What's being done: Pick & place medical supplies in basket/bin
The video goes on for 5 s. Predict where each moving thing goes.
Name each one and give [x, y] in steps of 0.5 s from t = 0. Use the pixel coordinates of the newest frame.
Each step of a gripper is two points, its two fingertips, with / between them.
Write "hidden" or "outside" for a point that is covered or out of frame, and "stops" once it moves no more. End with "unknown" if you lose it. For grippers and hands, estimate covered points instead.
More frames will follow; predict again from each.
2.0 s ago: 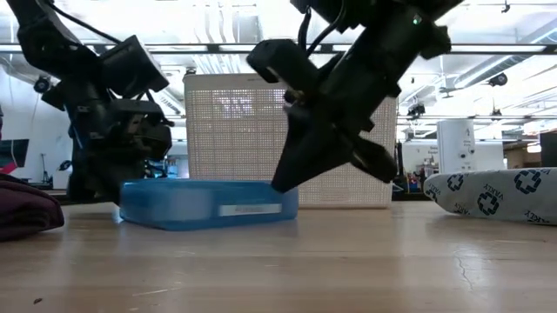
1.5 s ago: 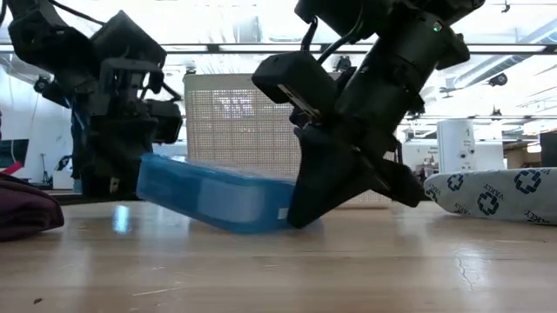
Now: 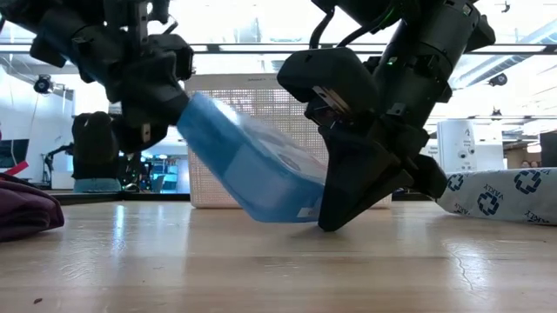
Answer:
blue plastic first aid kit: [259, 162] [250, 205] [250, 205] [250, 205] [268, 203] [298, 165] [321, 149] [345, 133] [348, 133] [352, 133] [357, 133]
robot's left gripper: [199, 124]/[199, 124] [215, 95]/[215, 95] [174, 175]/[174, 175] [176, 204]/[176, 204] [208, 193]/[208, 193] [258, 109]/[258, 109] [318, 84]/[318, 84] [340, 78]/[340, 78] stops
robot's right gripper: [328, 236]/[328, 236] [328, 236]/[328, 236] [329, 148]/[330, 148] [308, 170]/[309, 170] [326, 195]/[326, 195] [399, 236]/[399, 236] [399, 234]/[399, 234] [407, 220]/[407, 220] [442, 157]/[447, 166] [394, 57]/[372, 61] [367, 99]/[327, 96]

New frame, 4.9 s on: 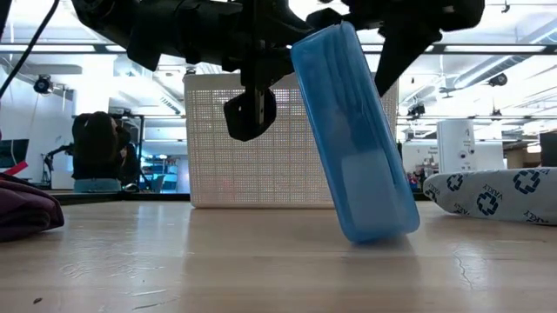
blue plastic first aid kit: [355, 133] [366, 133] [378, 132] [461, 205] [461, 205] [464, 206] [453, 208] [372, 209] [369, 209] [367, 209] [364, 209]
robot's left gripper: [344, 77]/[344, 76] [341, 83]/[341, 83] [339, 89]/[339, 89] [331, 117]/[331, 117] [342, 103]/[342, 102] [338, 111]/[338, 111] [335, 117]/[335, 117] [313, 134]/[313, 134] [295, 173]/[295, 173] [286, 187]/[286, 187] [302, 109]/[302, 109]
robot's right gripper: [375, 96]/[337, 94] [373, 92]/[319, 91] [356, 92]/[302, 90] [385, 127]/[338, 128] [492, 133]/[479, 146] [535, 183]/[535, 183] [501, 203]/[501, 203] [404, 164]/[404, 164] [381, 105]/[381, 105] [483, 126]/[483, 126] [474, 188]/[474, 188]

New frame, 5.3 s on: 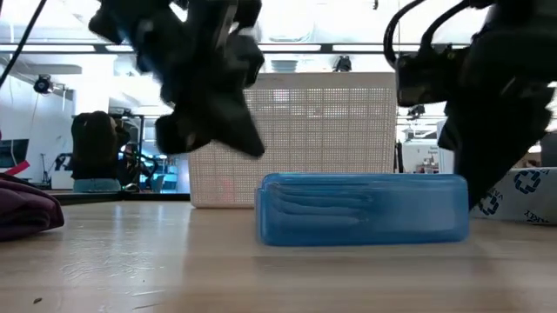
blue plastic first aid kit: [362, 209] [362, 209] [268, 145] [281, 134] [279, 134] [320, 130] [360, 127] [383, 136] [387, 136] [391, 136] [425, 140]
robot's left gripper: [264, 148]/[264, 148] [254, 193]/[254, 193] [223, 225]/[223, 225] [236, 217]/[236, 217] [232, 218]/[232, 217] [251, 204]/[251, 204] [290, 165]/[290, 165] [313, 135]/[313, 134] [312, 136]/[312, 136] [317, 130]/[317, 130] [331, 121]/[331, 121]
robot's right gripper: [454, 214]/[454, 214] [414, 217]/[414, 217] [357, 124]/[357, 124] [307, 84]/[307, 84] [301, 75]/[310, 93] [283, 33]/[309, 82] [306, 63]/[340, 104] [311, 62]/[344, 101] [324, 67]/[356, 105] [331, 59]/[364, 101] [373, 64]/[396, 104]

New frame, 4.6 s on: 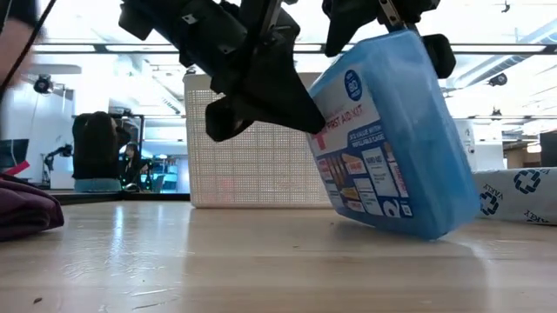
blue plastic first aid kit: [393, 136] [433, 141] [456, 137] [496, 126] [555, 139] [555, 173] [555, 207] [554, 180] [554, 153] [547, 137] [539, 124]
robot's left gripper: [321, 125]/[321, 125] [335, 117]/[335, 117] [351, 108]/[351, 108] [393, 97]/[393, 97] [486, 123]/[487, 123] [445, 177]/[445, 177] [512, 117]/[512, 117] [517, 184]/[517, 184] [493, 216]/[493, 216] [489, 198]/[489, 198] [486, 198]/[486, 198]
robot's right gripper: [333, 57]/[366, 99] [378, 63]/[401, 103] [396, 59]/[418, 100] [427, 15]/[440, 62] outside/[550, 56] outside outside outside outside [537, 15]/[531, 41] outside

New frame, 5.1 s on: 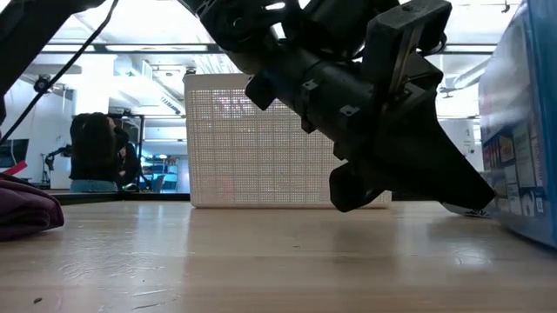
blue plastic first aid kit: [538, 122] [532, 122] [527, 123] [523, 123] [530, 123] [536, 122] [541, 122] hidden hidden hidden [319, 110]
robot's left gripper: [484, 199]/[485, 199] [480, 202]/[480, 202] [477, 203]/[477, 203] [477, 202]/[477, 202] [481, 178]/[481, 177] [481, 174]/[481, 174] [427, 206]/[427, 206] [286, 181]/[286, 181] [198, 151]/[198, 151] [194, 89]/[194, 89] [199, 80]/[202, 72]
robot's right gripper: outside outside [471, 28]/[555, 50] [442, 47]/[523, 68] [443, 54]/[523, 74] [447, 57]/[526, 77] [487, 66]/outside [499, 91]/outside [463, 32]/[502, 46] outside/[357, 2] [309, 52]/[327, 71]

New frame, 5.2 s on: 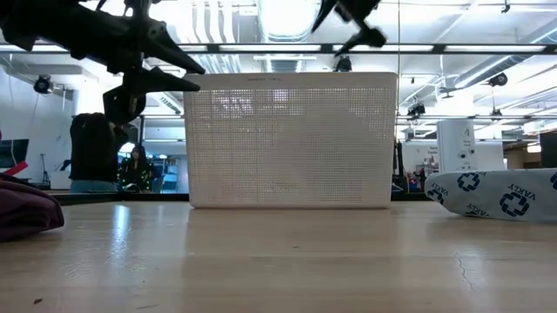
blue plastic first aid kit: [315, 143] [329, 148] [329, 148] [329, 148] [329, 148] [329, 148] [329, 148] [329, 148] hidden hidden hidden
white Vakly pouch with blue logos: [510, 195] [510, 195] [510, 195] [510, 195] [444, 197] [392, 199] [400, 199] [395, 191] [372, 167] [348, 143] [367, 145]
robot's left gripper: [198, 83]/[202, 71] [206, 85]/[209, 74] [260, 94]/[265, 81] [270, 96]/[276, 84] [251, 100]/[257, 89] [205, 136]/[210, 125] [215, 153]/[230, 121] [251, 201]/[279, 154] [255, 239]/[285, 199] [270, 226]/[298, 189] [271, 203]/[296, 172]
robot's right gripper: [312, 33]/[332, 56] [414, 32]/[442, 45] [533, 126]/outside [543, 168]/[544, 168] [471, 217]/[472, 217] [393, 109]/[400, 114] [433, 65]/[471, 120] [467, 136]/[536, 205] [360, 165]/[413, 239] [286, 72]/[322, 128] [311, 101]/[352, 145]

